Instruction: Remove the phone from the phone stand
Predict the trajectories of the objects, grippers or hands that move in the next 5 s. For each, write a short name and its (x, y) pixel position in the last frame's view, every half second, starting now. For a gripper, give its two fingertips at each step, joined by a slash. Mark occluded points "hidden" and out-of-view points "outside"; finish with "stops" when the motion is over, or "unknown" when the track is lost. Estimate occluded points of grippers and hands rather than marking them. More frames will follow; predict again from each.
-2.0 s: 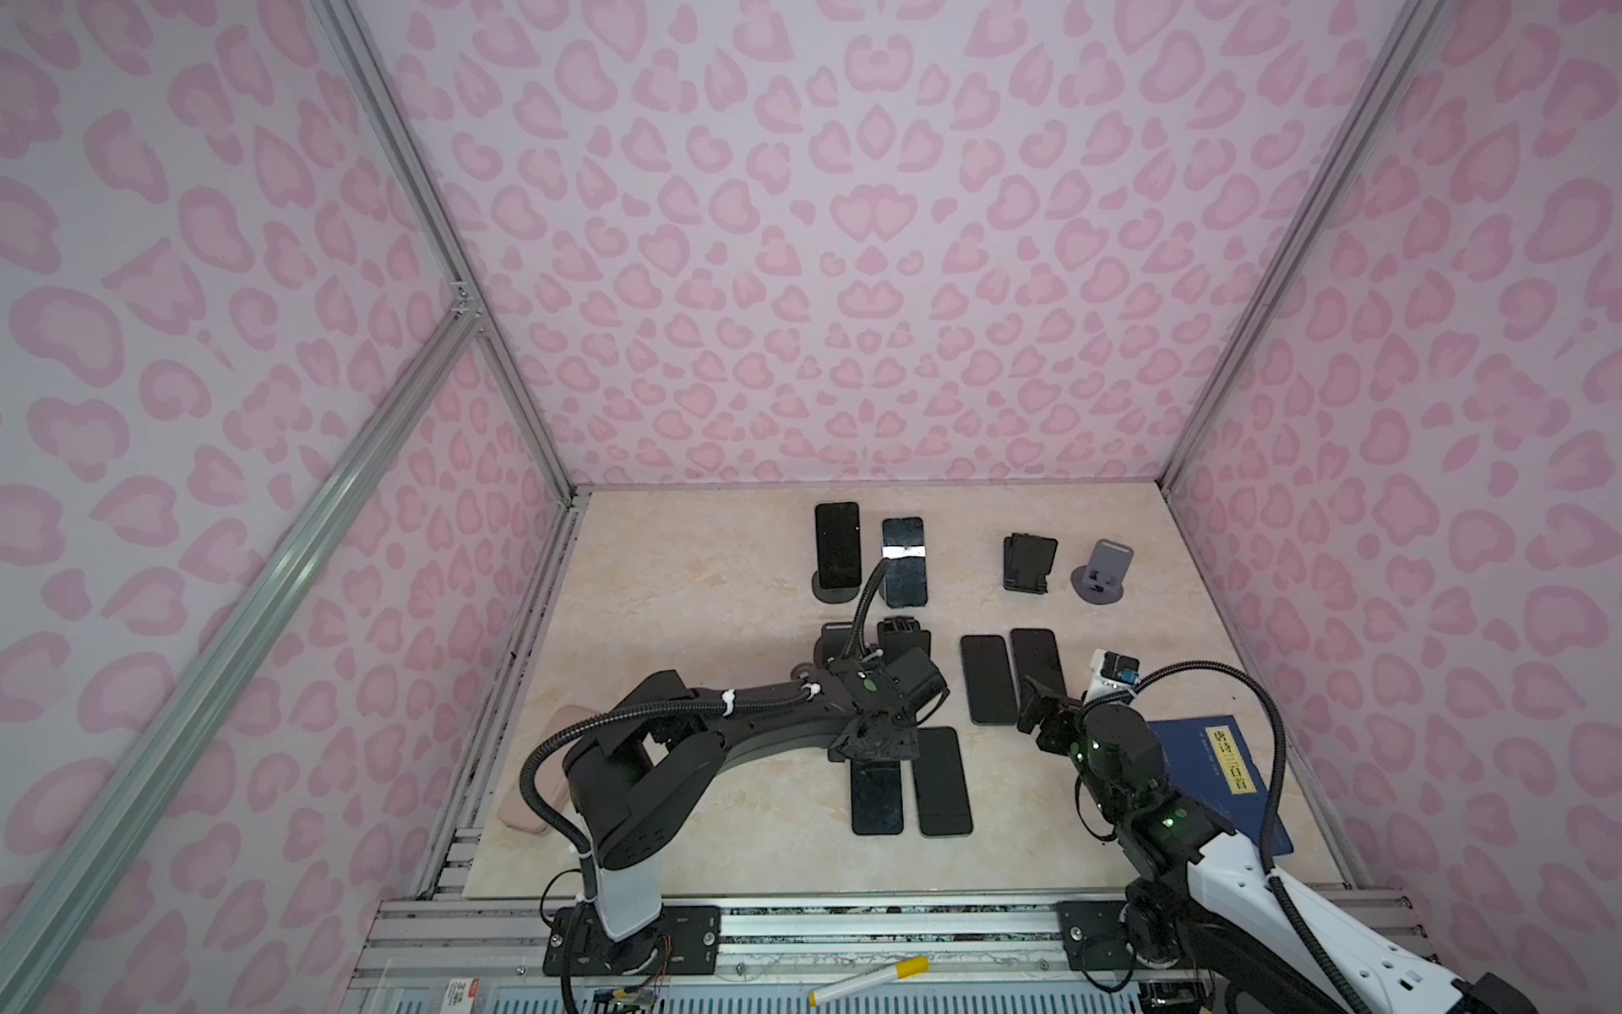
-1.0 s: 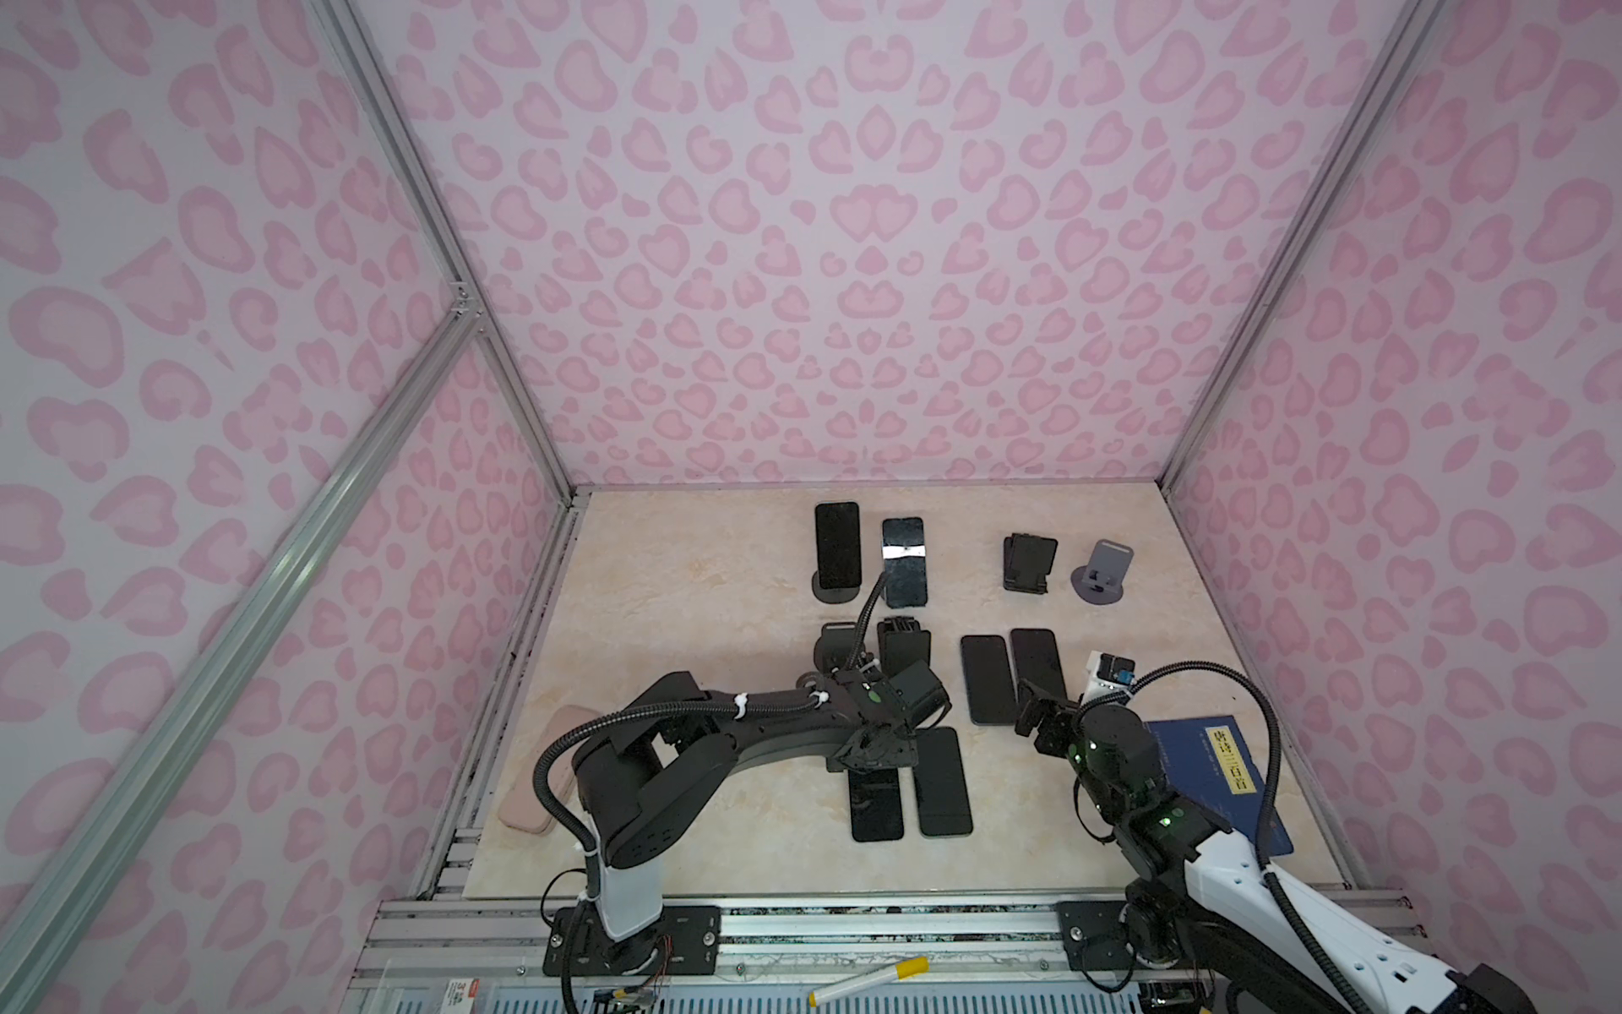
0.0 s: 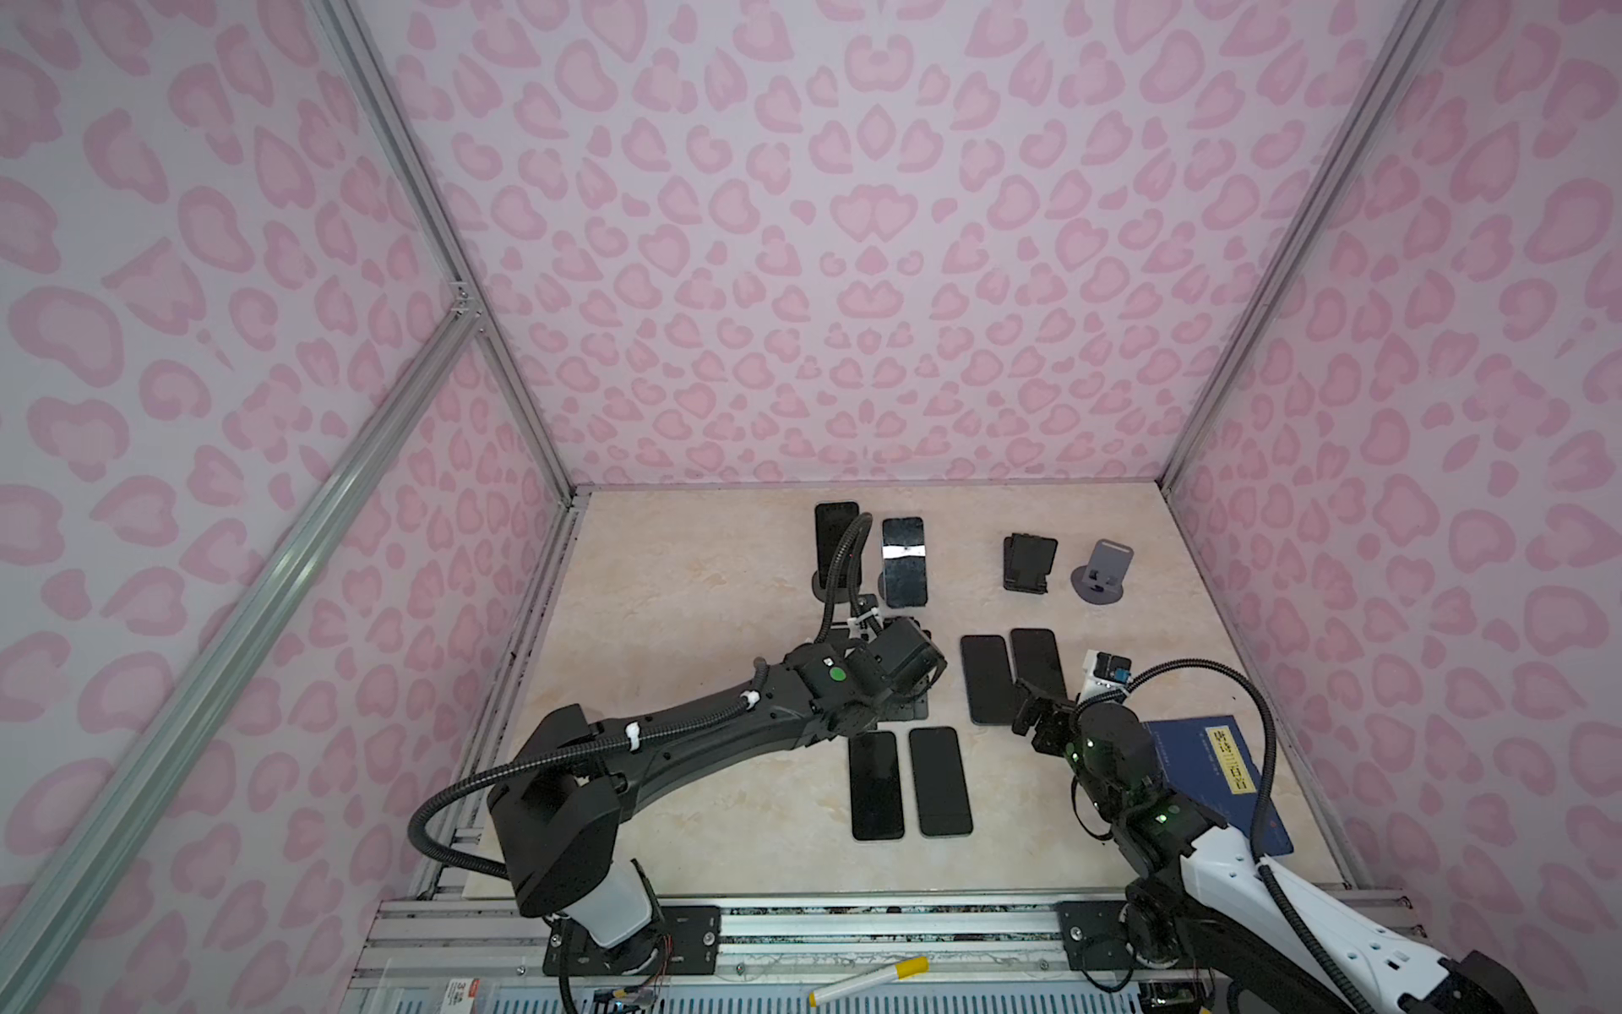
dark grey round-base phone stand: hidden hidden hidden (836, 651) hidden hidden hidden (750, 598) stops
black folding phone stand: hidden (905, 651) (905, 651) (905, 651) (905, 651) (905, 651) (905, 651) (905, 651) (905, 651) (905, 651) (853, 648)
robot's left gripper: (851, 687)/(913, 686) (797, 619)/(866, 617) (813, 619)/(878, 625) (812, 638)/(863, 641) (807, 636)/(845, 637) (740, 593)/(777, 589) (733, 595)/(772, 591) (727, 565)/(789, 553) (861, 626)/(927, 624) (884, 643)/(946, 639) (880, 644)/(925, 642)

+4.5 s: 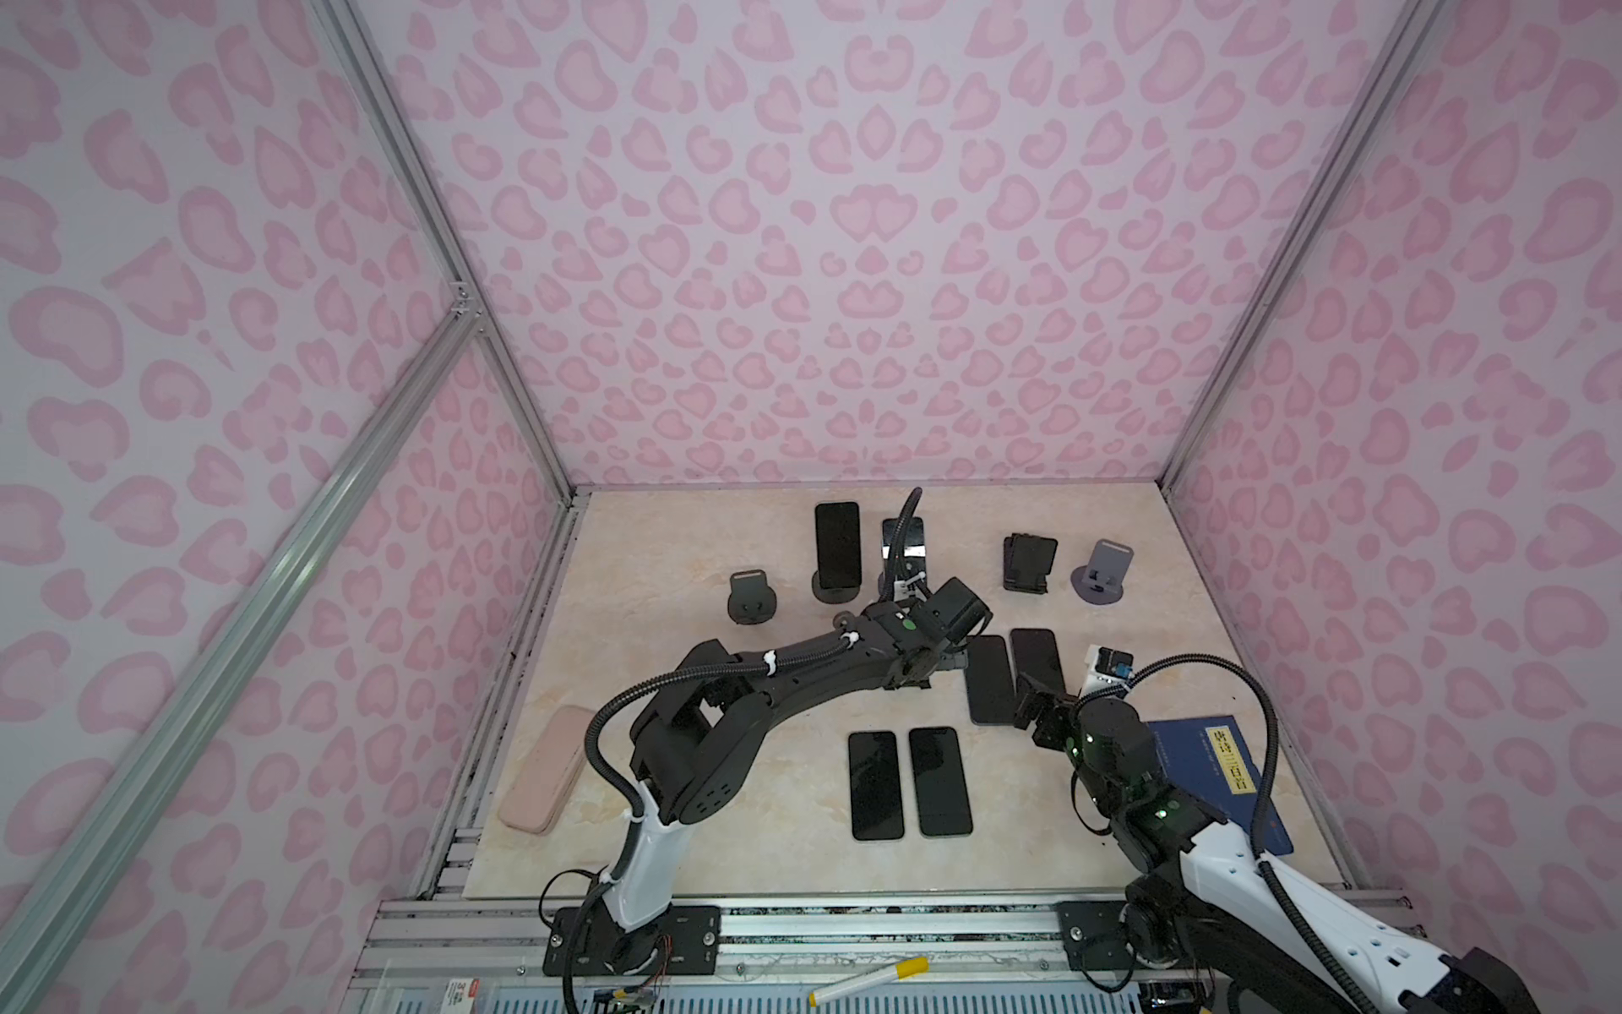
black folding phone stand: (905, 651) (853, 648) (801, 644) (771, 660) (759, 664) stops
robot's left gripper: (884, 643)/(946, 639) (880, 644)/(925, 642) (773, 632)/(820, 626) (740, 658)/(785, 653) (742, 636)/(805, 626) (670, 555)/(745, 540) (649, 563)/(720, 536) (670, 570)/(736, 545) (669, 581)/(732, 553) stops
robot's right gripper: (1020, 677)/(1078, 691) (1019, 679)/(1077, 692) (1017, 680)/(1076, 693) (1017, 678)/(1075, 691) (1017, 680)/(1075, 693) (1036, 670)/(1098, 685) (973, 595)/(1040, 596) (929, 570)/(998, 567) (885, 528)/(947, 522) (875, 522)/(933, 515) (877, 528)/(932, 523)

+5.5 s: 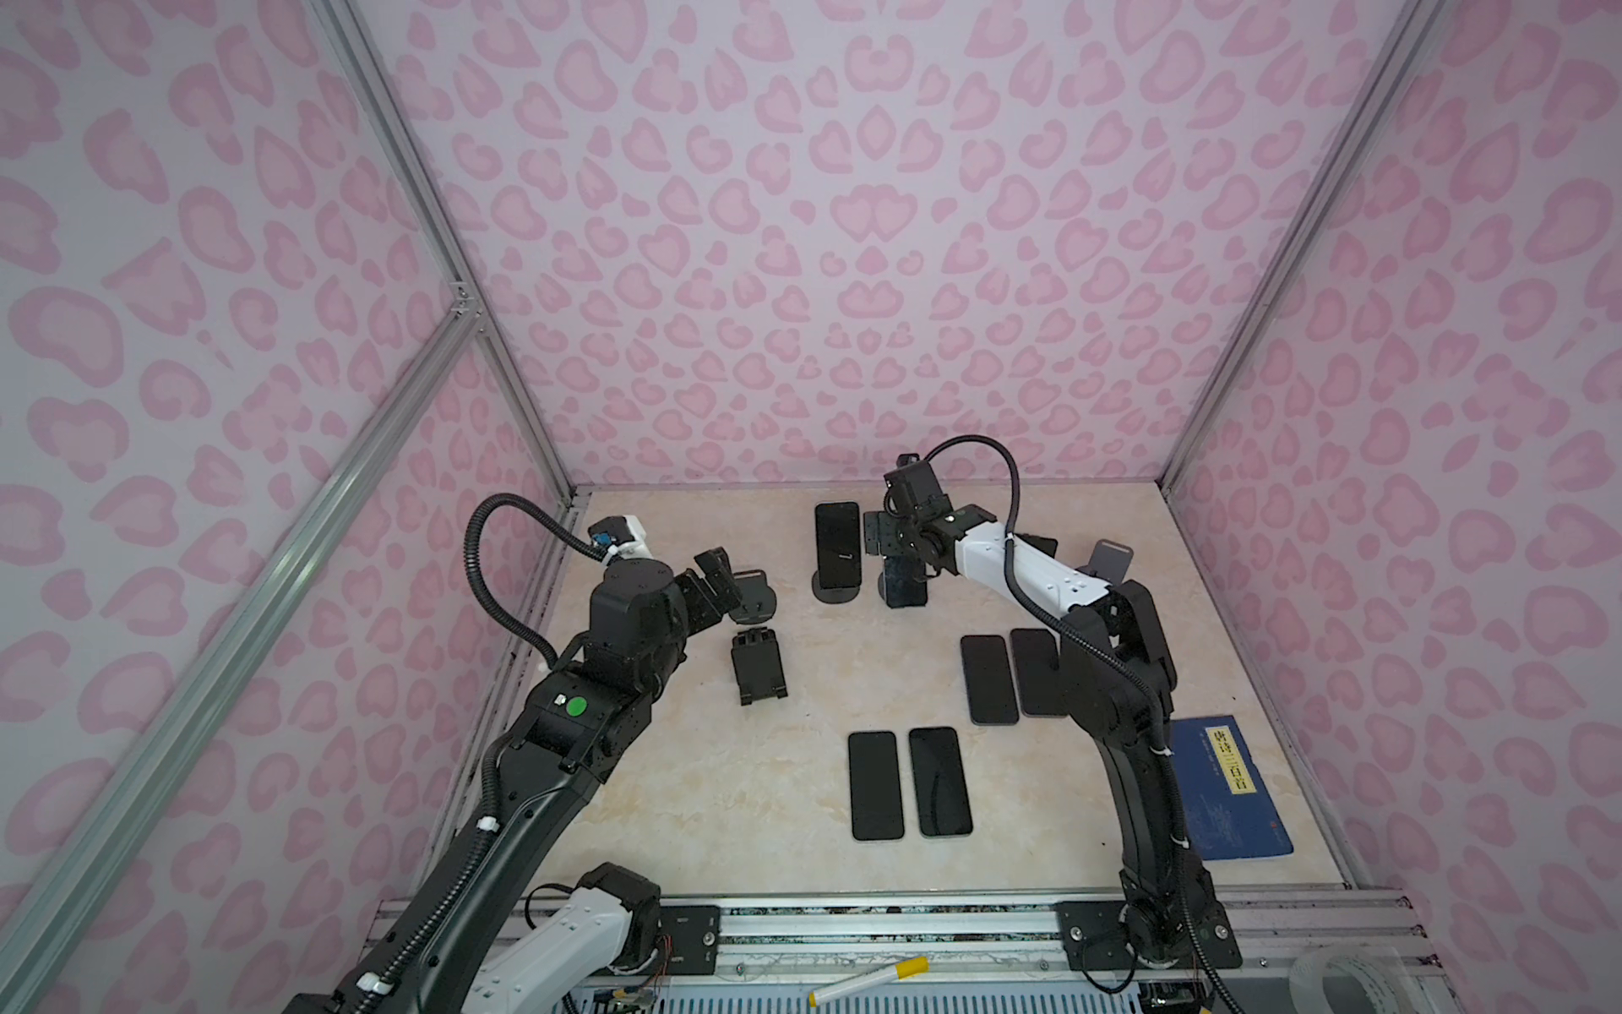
dark blue-edged phone: (905, 560) (905, 560) (905, 560) (912, 548) (886, 589) (868, 638) (864, 661) (862, 679) stops
robot's right gripper: (871, 530)/(926, 525) (874, 535)/(923, 532) (879, 539)/(918, 536) (885, 520)/(927, 517) (852, 557)/(896, 551) (838, 613)/(881, 610) (837, 635)/(880, 634) (835, 653)/(876, 652) stops

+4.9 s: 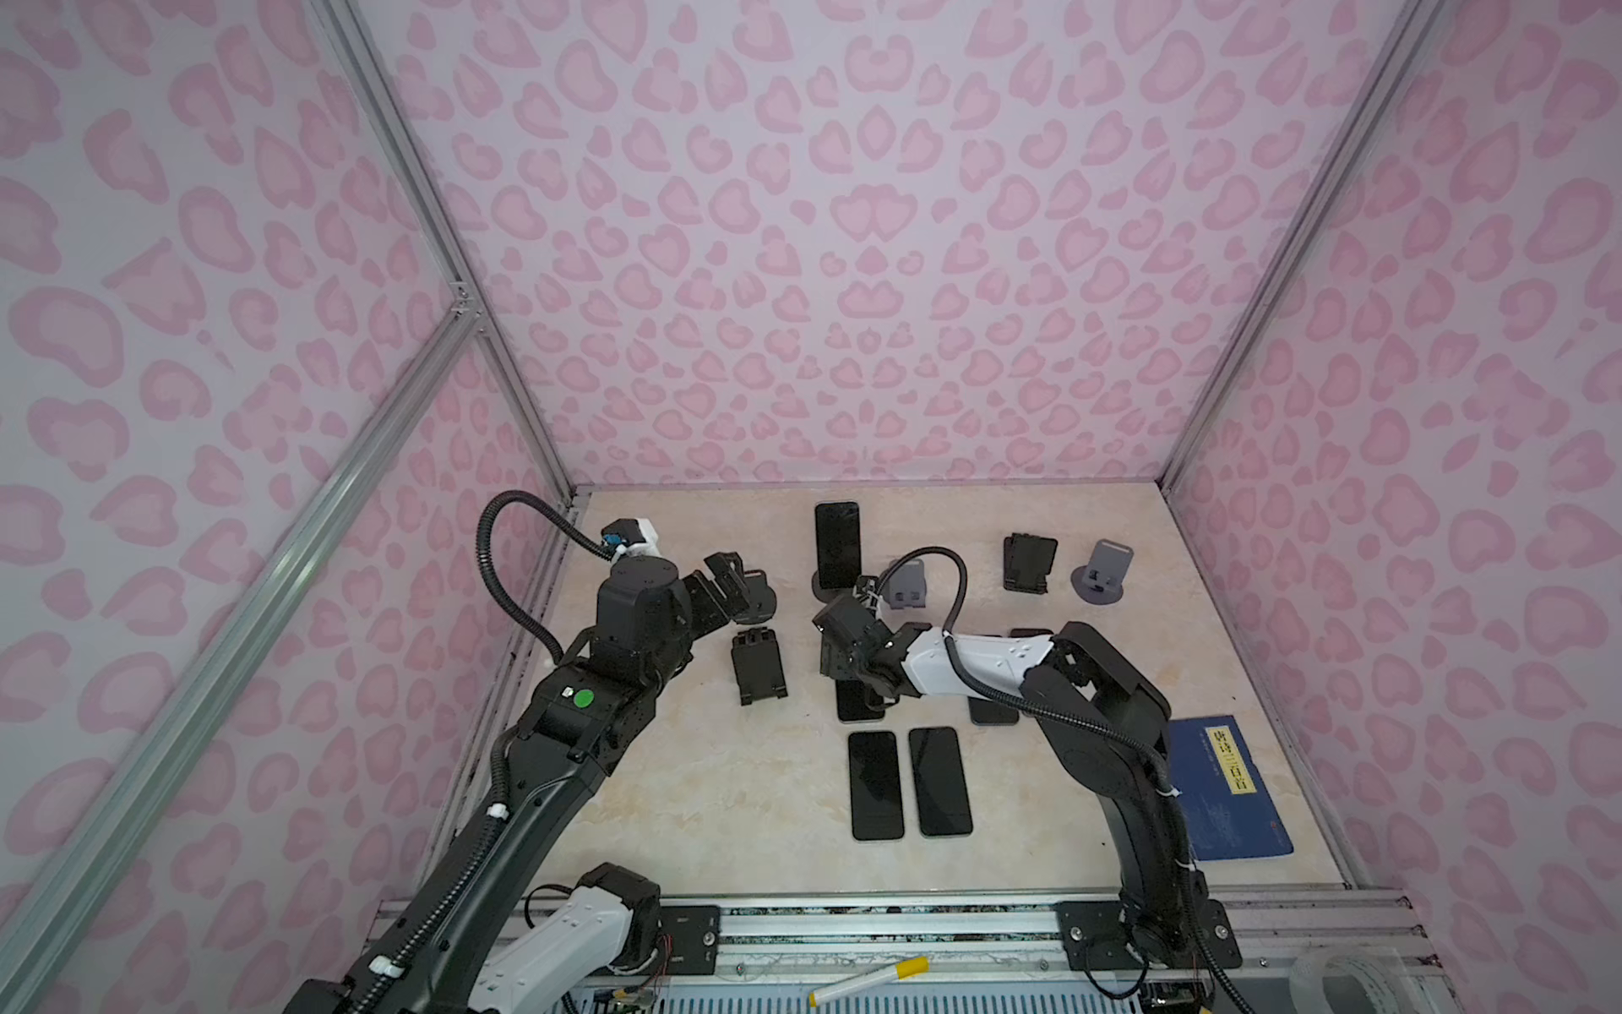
robot's left gripper: (676, 589)/(737, 557) (676, 589)/(737, 557) (684, 589)/(743, 559) (696, 588)/(754, 561) (720, 586)/(776, 564) stops
robot's right gripper: (828, 651)/(875, 652) (835, 649)/(885, 651) (838, 590)/(899, 585) (818, 559)/(882, 543) (813, 505)/(875, 496) (813, 494)/(872, 488) (808, 503)/(866, 497) (805, 513)/(860, 508) (811, 513)/(853, 510) (805, 512)/(847, 507) (817, 510)/(861, 503)

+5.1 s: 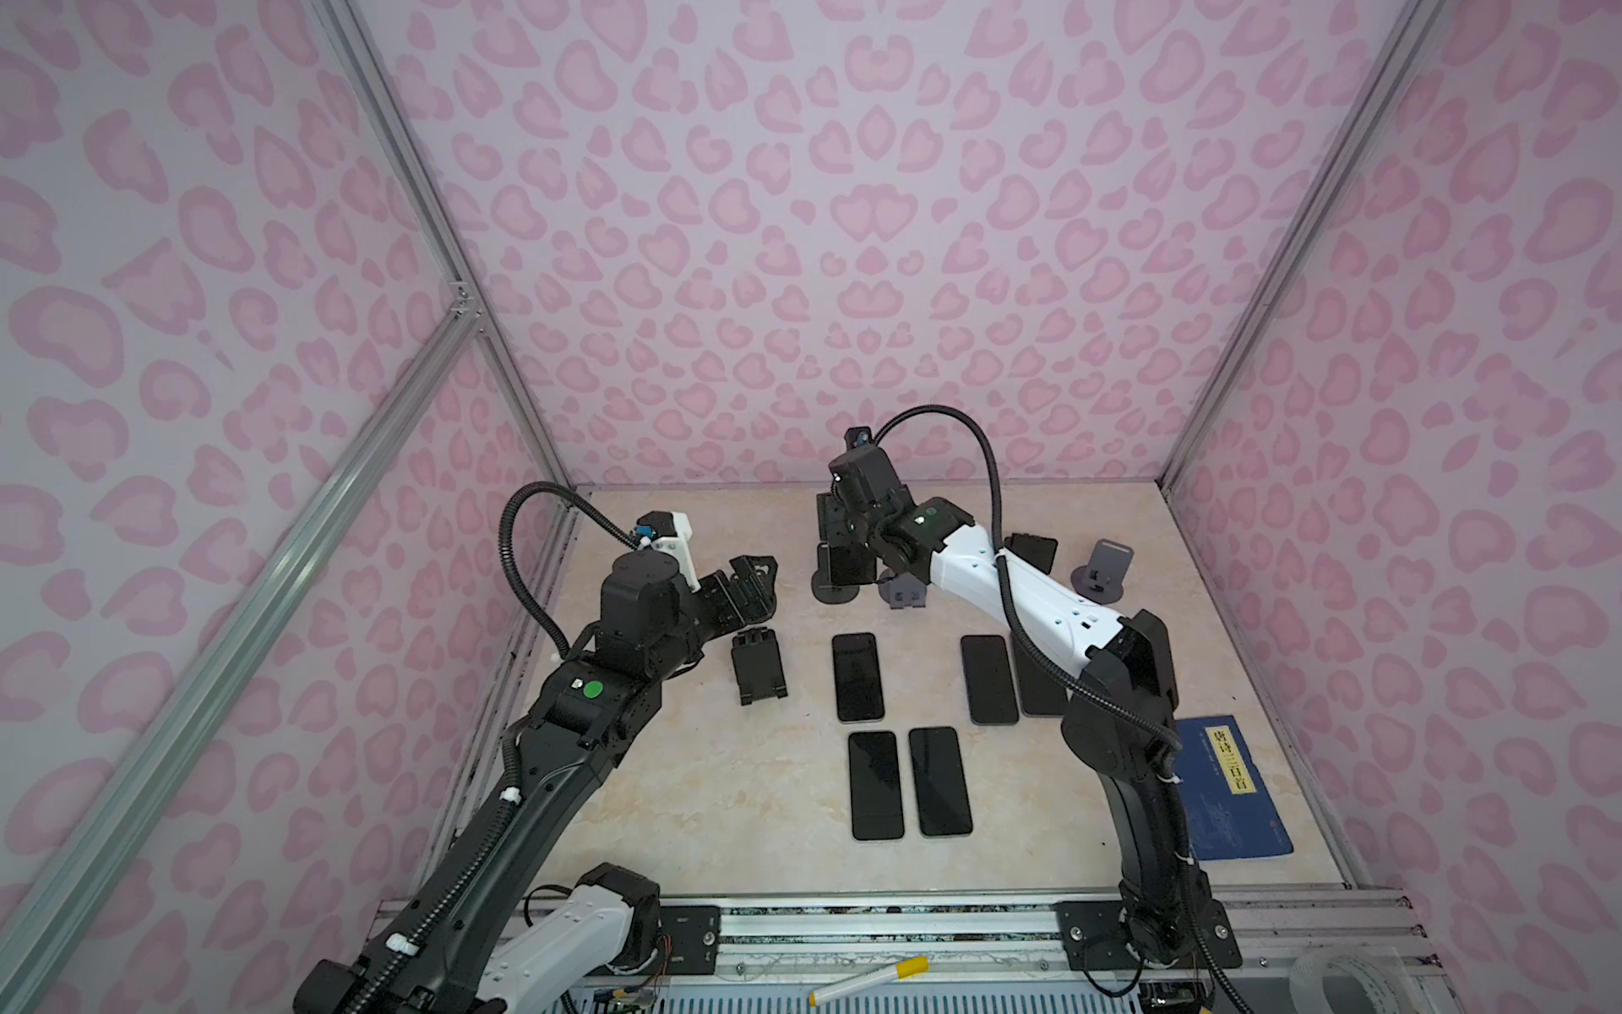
black phone: (852, 540) (904, 588) (922, 657) (921, 667) stops
robot's left gripper: (718, 584)/(773, 562) (749, 589)/(801, 570) (823, 613)/(873, 609) (819, 610)/(870, 606) (817, 608)/(869, 605) stops
robot's right gripper: (824, 507)/(868, 501) (881, 542)/(927, 536) (896, 619)/(940, 615) (894, 633)/(938, 630) stops

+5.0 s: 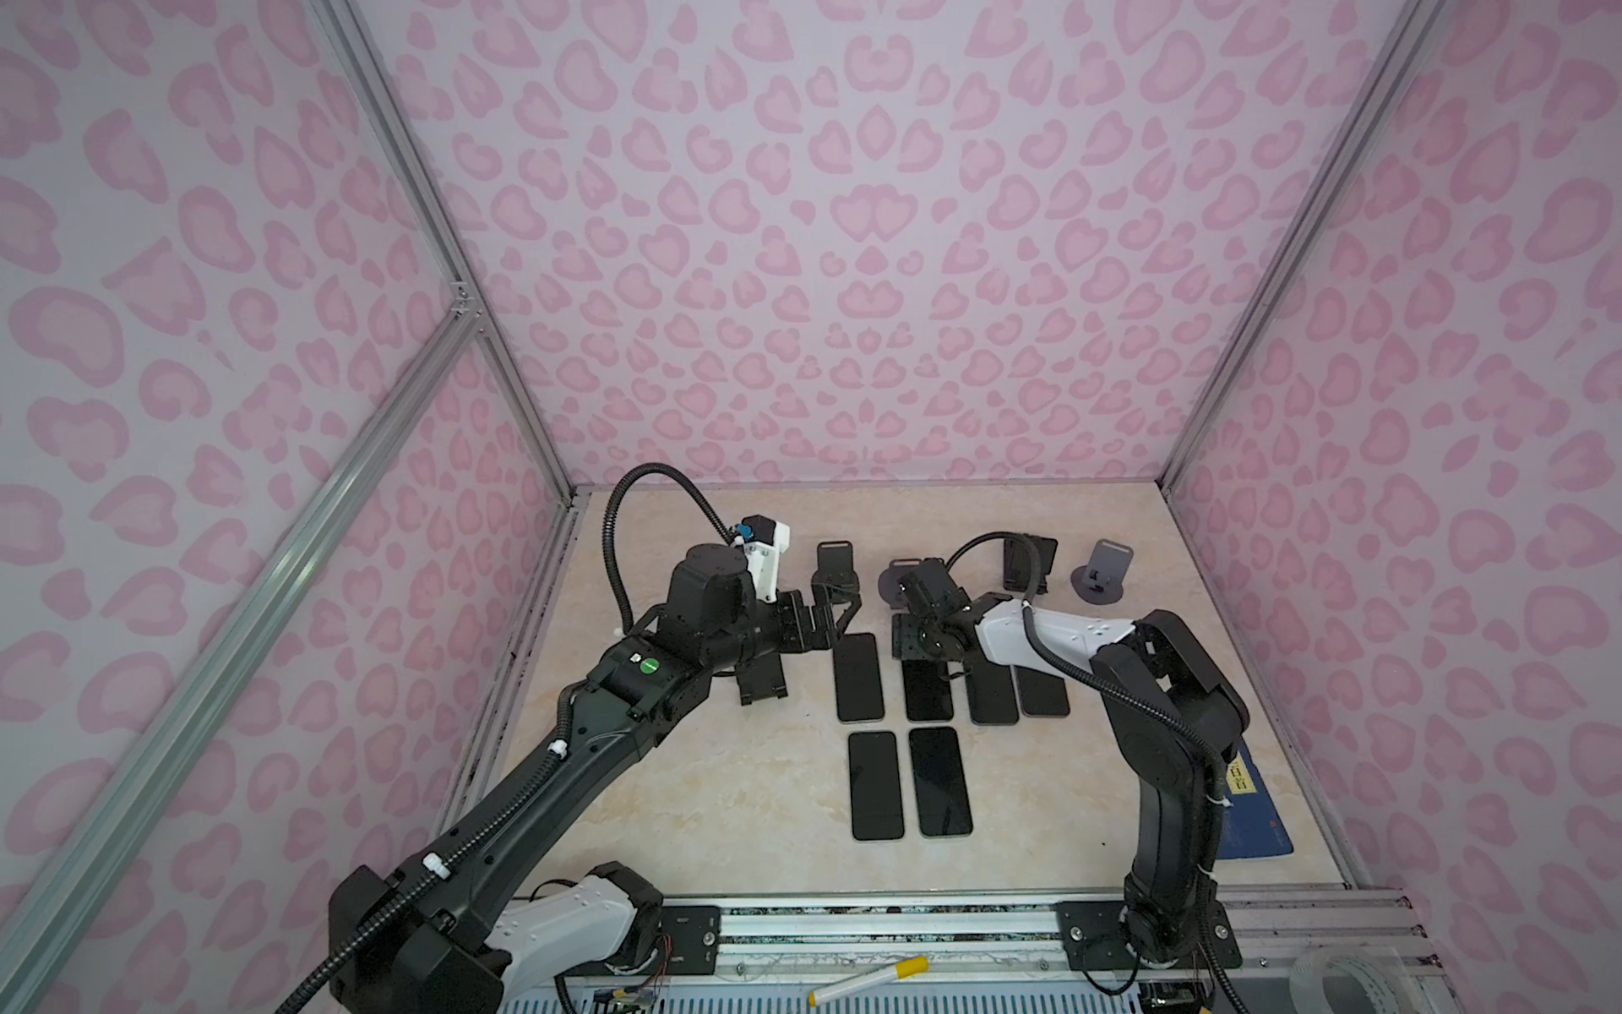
robot's left gripper: (805, 604)/(860, 601) (805, 604)/(860, 601) (791, 597)/(848, 596) (703, 569)/(771, 559) (682, 625)/(752, 622) (643, 629)/(712, 625) (617, 628)/(680, 621) stops
robot's right gripper: (898, 639)/(941, 639) (896, 625)/(941, 625) (913, 599)/(966, 597) (1013, 602)/(1084, 602) (1041, 649)/(1113, 649) (1028, 663)/(1098, 652) (1017, 668)/(1083, 651) (1032, 657)/(1103, 646) (1047, 654)/(1116, 641) (1050, 647)/(1119, 640) (1087, 603)/(1155, 614)

